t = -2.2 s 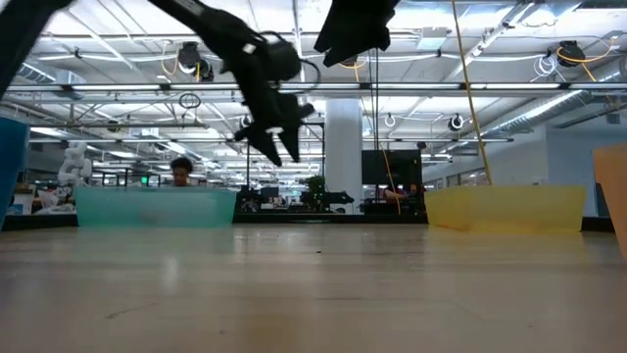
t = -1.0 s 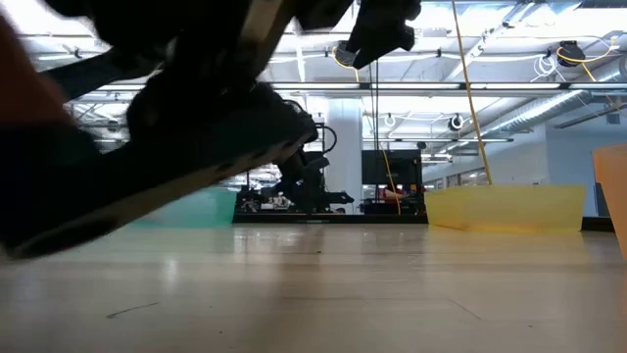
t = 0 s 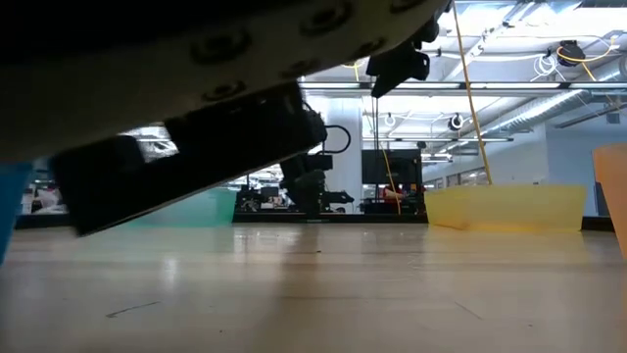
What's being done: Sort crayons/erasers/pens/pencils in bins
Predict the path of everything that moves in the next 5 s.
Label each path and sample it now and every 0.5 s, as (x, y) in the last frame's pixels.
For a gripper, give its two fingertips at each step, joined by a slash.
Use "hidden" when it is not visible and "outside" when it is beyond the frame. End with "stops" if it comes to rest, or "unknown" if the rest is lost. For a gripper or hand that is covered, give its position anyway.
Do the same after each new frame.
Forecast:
blue plastic bin: (11, 186) (12, 188) (14, 190) (18, 192) (18, 192) (11, 179) (6, 159) hidden hidden hidden hidden
robot's left gripper: (309, 215)/(316, 217) (312, 216)/(316, 216) (310, 211)/(314, 215) (315, 215)/(317, 218) (310, 216)/(310, 216) (304, 211)/(304, 211) (294, 205)/(294, 205) (301, 207)/(301, 207) (305, 212)/(305, 212) (302, 215)/(302, 215) (300, 218)/(300, 218)
robot's right gripper: (364, 80)/(370, 98) (379, 43)/(380, 73) (376, 57)/(378, 80) (406, 50)/(409, 80) (424, 54)/(428, 84) (441, 64)/(446, 92) (442, 65)/(444, 93) (445, 66)/(451, 94) stops

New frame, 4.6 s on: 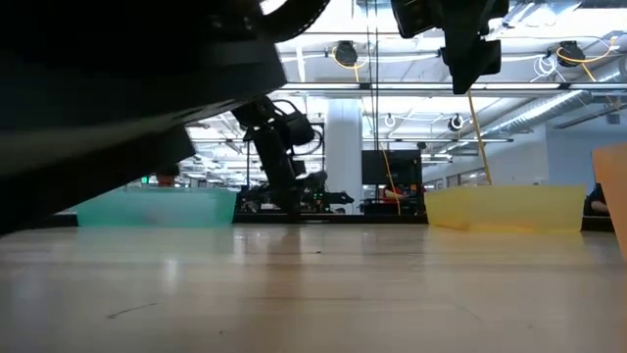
blue plastic bin: hidden hidden (13, 181) (13, 181) (13, 181) (14, 185) (15, 190) (20, 192) (37, 201) (31, 201) (23, 196)
robot's left gripper: (300, 218)/(300, 218) (300, 217)/(300, 217) (297, 221)/(297, 221) (305, 185)/(305, 185) (305, 195)/(310, 194) (298, 216)/(306, 213) (293, 222)/(300, 220) (305, 211)/(313, 209) (307, 212)/(310, 213) (307, 214)/(309, 216) (296, 222)/(297, 222)
robot's right gripper: (445, 67)/(452, 94) (445, 67)/(452, 94) (448, 63)/(455, 92) (450, 64)/(455, 92) (450, 63)/(455, 92) (449, 63)/(455, 92) (450, 63)/(454, 92) (450, 63)/(453, 92) (460, 56)/(464, 87) (462, 52)/(469, 84) (458, 44)/(466, 78)

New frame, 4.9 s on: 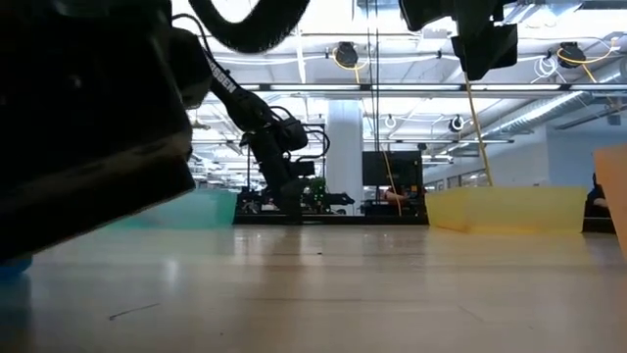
dark green crayon: (307, 222) (303, 222) (301, 221) (301, 212) (297, 155) (269, 66) (252, 23) (273, 73) (344, 209) (385, 234) (401, 232)
robot's left gripper: (297, 222)/(298, 222) (294, 216)/(296, 216) (289, 225)/(292, 225) (288, 226)/(288, 226) (293, 159)/(294, 158) (279, 60)/(279, 59) (215, 23)/(215, 21) (211, 12)/(211, 11) (207, 40)/(207, 38) outside outside
robot's right gripper: (457, 44)/(466, 78) (455, 46)/(464, 80) (459, 43)/(467, 78) (443, 33)/(448, 68) (383, 66)/(380, 68) (335, 14)/(334, 5) outside (249, 28)/(251, 18) (262, 89)/(276, 96) (379, 231)/(400, 227) (427, 264)/(436, 261)

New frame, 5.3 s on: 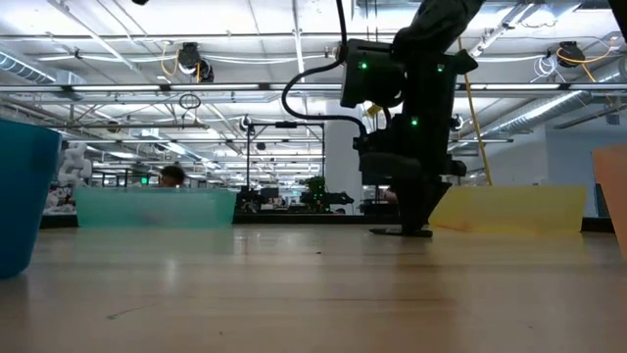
robot's left gripper: outside (137, 5)/(136, 2) outside outside outside (153, 28)/(152, 25) (149, 79)/(149, 77) (167, 109)/(167, 107) (157, 93)/(155, 91) (161, 102)/(160, 101) (161, 102)/(160, 101)
robot's right gripper: (435, 263)/(437, 262) (403, 161)/(403, 162) outside outside (462, 25)/(453, 37) (436, 53)/(434, 58) (466, 58)/(464, 63) (486, 87)/(482, 91) (489, 103)/(484, 105) stops

